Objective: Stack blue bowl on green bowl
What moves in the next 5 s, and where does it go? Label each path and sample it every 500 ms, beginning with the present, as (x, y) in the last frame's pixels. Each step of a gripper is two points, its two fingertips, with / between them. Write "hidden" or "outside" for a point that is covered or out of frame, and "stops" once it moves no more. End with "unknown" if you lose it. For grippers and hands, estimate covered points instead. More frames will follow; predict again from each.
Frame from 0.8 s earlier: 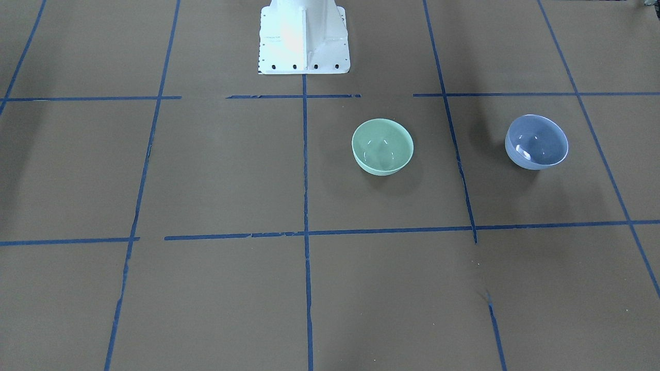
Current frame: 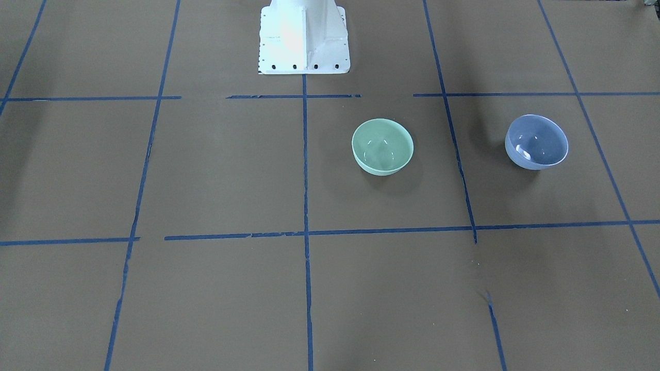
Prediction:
blue bowl: (536, 142) (536, 142) (536, 142) (536, 142) (536, 142) (535, 142) (533, 136) (501, 133) (444, 135) (386, 137) (385, 139)
robot's left gripper: outside outside/(642, 124) (620, 140)/(586, 140) (586, 142)/(558, 143) (576, 142)/(554, 143) (563, 142)/(562, 142) (560, 126)/(558, 127) (476, 121)/(474, 122) (419, 116)/(418, 117) (410, 125)/(409, 126) (407, 126)/(405, 127)

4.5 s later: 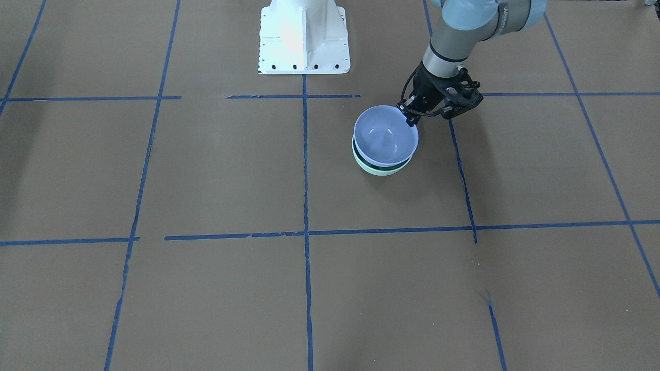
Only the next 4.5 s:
robot's left gripper: (410, 125)/(409, 126) (407, 126)/(405, 127) (420, 119)/(397, 128) (486, 128)/(452, 134) (615, 123)/(574, 119) outside outside stops

